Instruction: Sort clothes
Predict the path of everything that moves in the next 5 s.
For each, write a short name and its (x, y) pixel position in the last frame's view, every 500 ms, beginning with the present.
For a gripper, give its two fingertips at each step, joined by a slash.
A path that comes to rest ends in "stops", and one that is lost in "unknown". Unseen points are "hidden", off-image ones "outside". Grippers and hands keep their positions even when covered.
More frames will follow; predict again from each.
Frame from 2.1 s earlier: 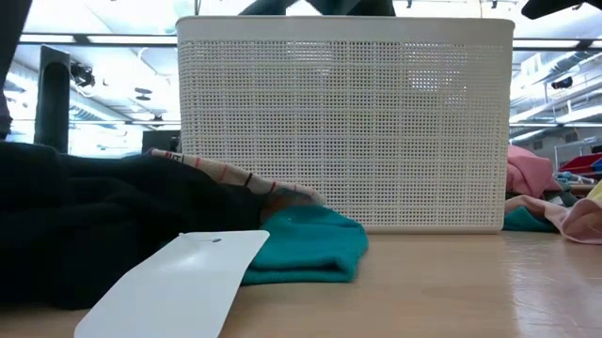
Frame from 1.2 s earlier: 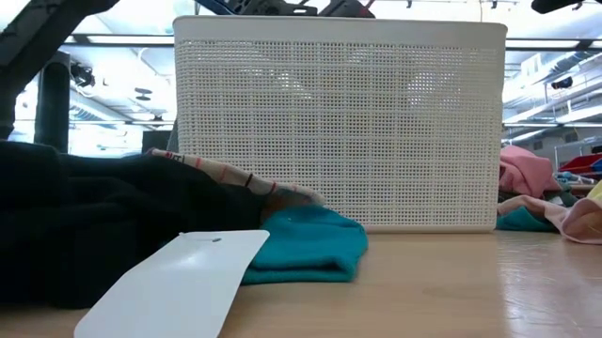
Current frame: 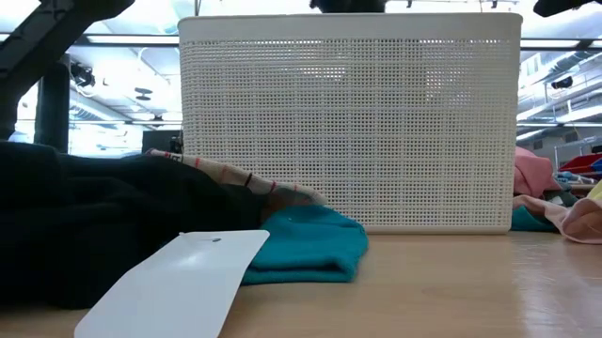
robot's left gripper: (381, 68)/(390, 59) (340, 21)/(347, 12) outside (229, 10)/outside (189, 75)/(195, 66) (190, 117)/(195, 108) (189, 117)/(189, 110) (201, 135)/(205, 134) (212, 122)/(213, 122) (239, 29)/(239, 29) (268, 34)/(268, 34)
robot's right gripper: outside/(538, 19) outside/(538, 21) outside/(538, 22) outside/(537, 21) (535, 1)/(528, 24) (532, 2)/(526, 24) (525, 6)/(519, 27) (523, 6)/(518, 27) (523, 6)/(518, 27) (522, 3)/(517, 25) (524, 17)/(519, 37)

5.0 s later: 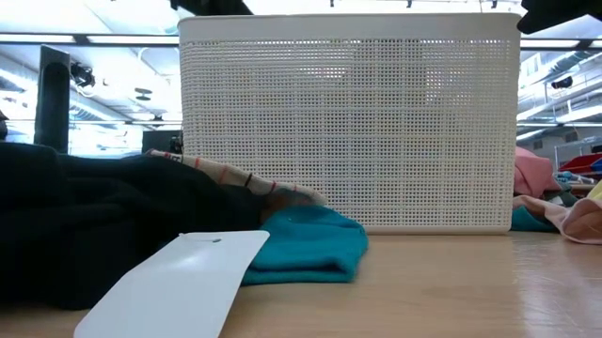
white perforated laundry basket: (350, 123) (350, 123) (413, 117) stops
gray garment: hidden (282, 89) (277, 108) (287, 131) (282, 141) (281, 141) (280, 141) (280, 141) (280, 141) (282, 130) (287, 103)
robot's left gripper: (268, 34)/(268, 34) (293, 97)/(293, 97) (342, 174)/(342, 174) (340, 143)/(340, 143) (319, 49)/(319, 49) (247, 18)/(247, 18) (193, 27)/(193, 27) (192, 71)/(191, 54) (212, 118)/(214, 112) (225, 127)/(233, 129) (243, 99)/(244, 99)

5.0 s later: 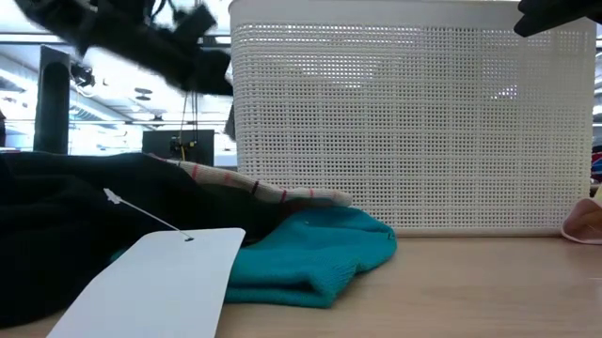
white perforated laundry basket: (414, 116) (414, 116) (414, 116) (414, 116) (414, 116) (414, 116) (339, 128) (283, 140) (274, 142) (276, 146) (277, 147)
robot's left gripper: (243, 99)/(244, 99) outside (340, 41)/(344, 37) (301, 10)/(305, 0) outside outside outside outside (143, 66)/(139, 53) (172, 116)/(176, 110) (177, 79)/(176, 69)
robot's right gripper: (519, 21)/(515, 40) (528, 25)/(521, 44) (539, 17)/(531, 38) (548, 7)/(539, 31) outside/(600, 17) outside (508, 69)/(508, 69) (376, 101)/(376, 101) (378, 73)/(378, 73) (447, 11)/(447, 11) (448, 48)/(448, 48)

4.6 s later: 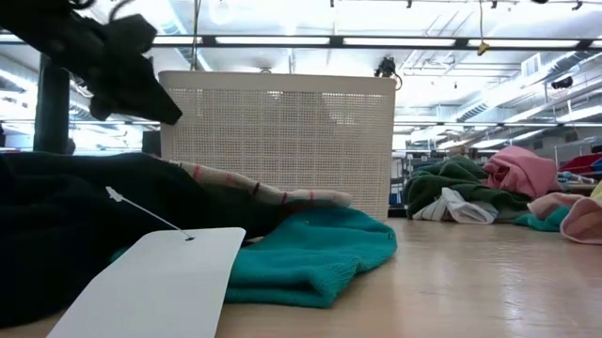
yellow shirt: (597, 192) (597, 192) (597, 192) (597, 192) (597, 192) (583, 194) (564, 172) (535, 150) (391, 129) (330, 112) (331, 128)
pale pink garment: (576, 219) (576, 219) (576, 219) (576, 219) (576, 219) (553, 223) (536, 226) (517, 224) (472, 218) (447, 213) (447, 213)
robot's left gripper: (175, 120)/(180, 115) (161, 69)/(158, 58) (163, 40)/(159, 31) (173, 42)/(169, 33) (174, 45)/(169, 36) (172, 43)/(167, 34) (168, 41)/(163, 31) (167, 42)/(162, 33) (165, 49)/(159, 40) (162, 57)/(157, 49) (163, 55)/(157, 47)
robot's right gripper: outside (442, 63)/(442, 63) (539, 63)/(538, 65) outside outside outside outside outside outside (319, 29)/(321, 30) (310, 143)/(318, 145)

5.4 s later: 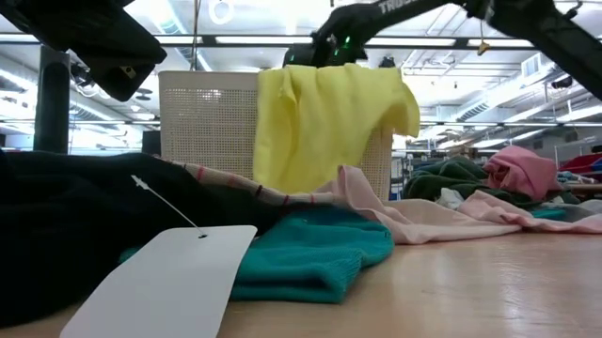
yellow shirt: (329, 124) (327, 126) (327, 126) (325, 111) (320, 85) (316, 60) (326, 52) (329, 83) (319, 99) hidden hidden
robot's left gripper: (163, 56)/(157, 48) (163, 56)/(157, 48) (163, 56)/(157, 48) (163, 56)/(157, 47) (162, 57)/(157, 48) (161, 62)/(156, 54) (161, 64)/(156, 56) (160, 70)/(155, 63) stops
robot's right gripper: (305, 161)/(325, 169) (328, 42)/(346, 58) (383, 20)/(402, 31) (359, 95)/(385, 102) (348, 123)/(357, 126) outside outside (317, 56)/(317, 56) (306, 161)/(306, 161) (304, 169)/(309, 171) (310, 77)/(317, 85)

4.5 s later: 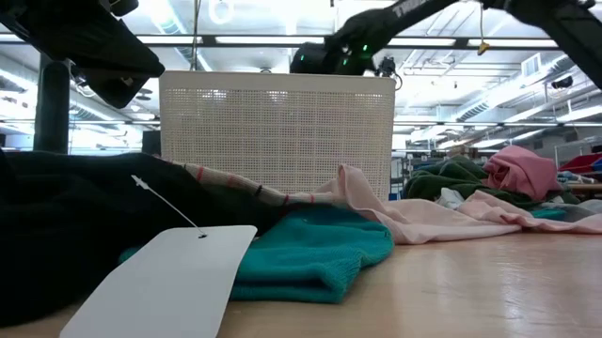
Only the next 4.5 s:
rose pink garment: (521, 173) (521, 173) (521, 173) (521, 173) (521, 174) (522, 174) (489, 141) (435, 84) (381, 28) (314, 87)
robot's left gripper: (161, 71)/(156, 63) (161, 69)/(156, 61) (161, 69)/(156, 62) (163, 64)/(158, 57) (165, 66)/(160, 58) (174, 70)/(170, 63) (202, 87)/(201, 82) (226, 100)/(226, 96) (232, 100)/(232, 96) (232, 100)/(233, 97)
robot's right gripper: (304, 169)/(309, 171) (310, 77)/(317, 85) (365, 21)/(372, 27) (441, 71)/(453, 75) (500, 118)/(525, 115) (511, 176)/(539, 171) (516, 151)/(517, 151) (455, 32)/(455, 32) outside (298, 16)/(298, 17)

